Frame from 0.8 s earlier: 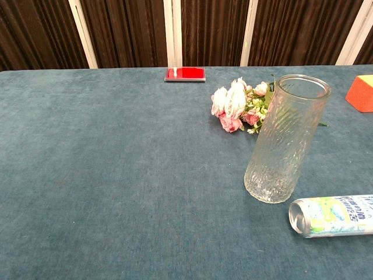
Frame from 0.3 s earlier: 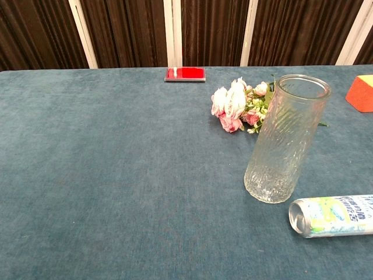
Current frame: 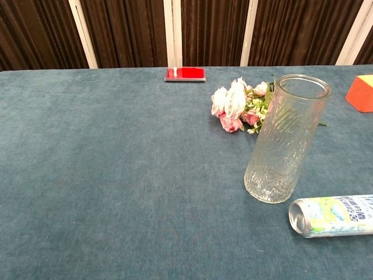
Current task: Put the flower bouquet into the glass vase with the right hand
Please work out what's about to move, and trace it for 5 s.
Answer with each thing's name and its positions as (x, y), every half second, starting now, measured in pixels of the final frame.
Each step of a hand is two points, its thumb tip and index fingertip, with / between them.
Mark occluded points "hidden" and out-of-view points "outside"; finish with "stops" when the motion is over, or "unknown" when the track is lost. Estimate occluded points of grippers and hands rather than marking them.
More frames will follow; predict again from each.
pink flower bouquet: (260, 107) (260, 107) (260, 107) (260, 107) (260, 107) (260, 107) (259, 108) (262, 109) (268, 102) (288, 62) (334, 31)
right white and black robot hand: outside outside outside outside (311, 99)/(277, 68) (267, 118)/(250, 81) (247, 126)/(241, 87) (246, 118)/(241, 89) (249, 104)/(249, 79) (273, 62)/(280, 39) outside

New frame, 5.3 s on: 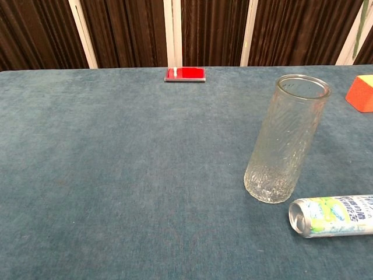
pink flower bouquet: (364, 15) (324, 6) (307, 6) (312, 9) (318, 18) (310, 35) (302, 50) stops
right white and black robot hand: outside outside outside outside outside outside (321, 27)/(332, 13) (362, 21)/(369, 7) outside outside outside

